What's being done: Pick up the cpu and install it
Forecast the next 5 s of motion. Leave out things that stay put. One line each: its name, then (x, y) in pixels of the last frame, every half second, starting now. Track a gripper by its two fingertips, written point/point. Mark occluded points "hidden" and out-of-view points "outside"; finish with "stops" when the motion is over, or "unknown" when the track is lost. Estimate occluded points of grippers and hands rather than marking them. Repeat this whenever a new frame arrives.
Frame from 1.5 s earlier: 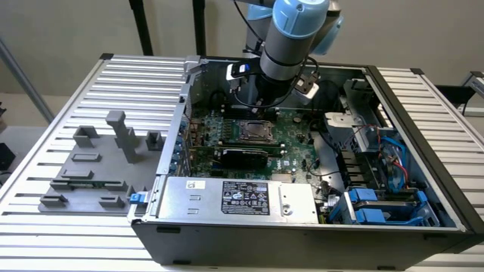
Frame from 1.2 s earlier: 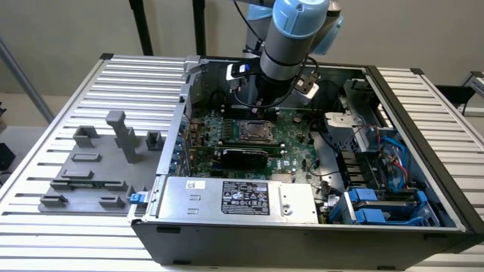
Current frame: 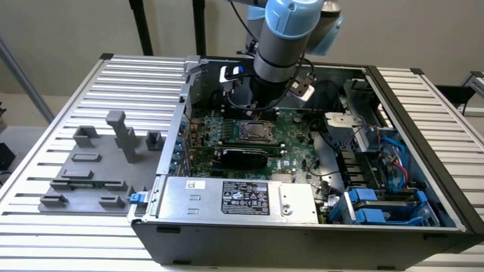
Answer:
gripper: (256, 118)/(256, 118) (254, 119)/(254, 119) (254, 120)/(254, 120) (253, 122)/(253, 121) (251, 124)/(251, 123) (249, 126)/(249, 126) (246, 128)/(246, 128) (245, 126)/(245, 126) (245, 127)/(245, 127) (242, 129)/(242, 129) (238, 131)/(238, 131)

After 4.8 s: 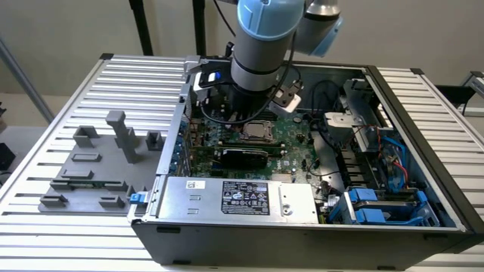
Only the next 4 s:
gripper: (239, 130)/(239, 130) (237, 132)/(237, 132) (236, 134)/(236, 134) (236, 136)/(236, 136) (235, 138)/(235, 138) (235, 138)/(235, 138) (235, 139)/(235, 139) (235, 139)/(235, 139) (235, 134)/(235, 134)

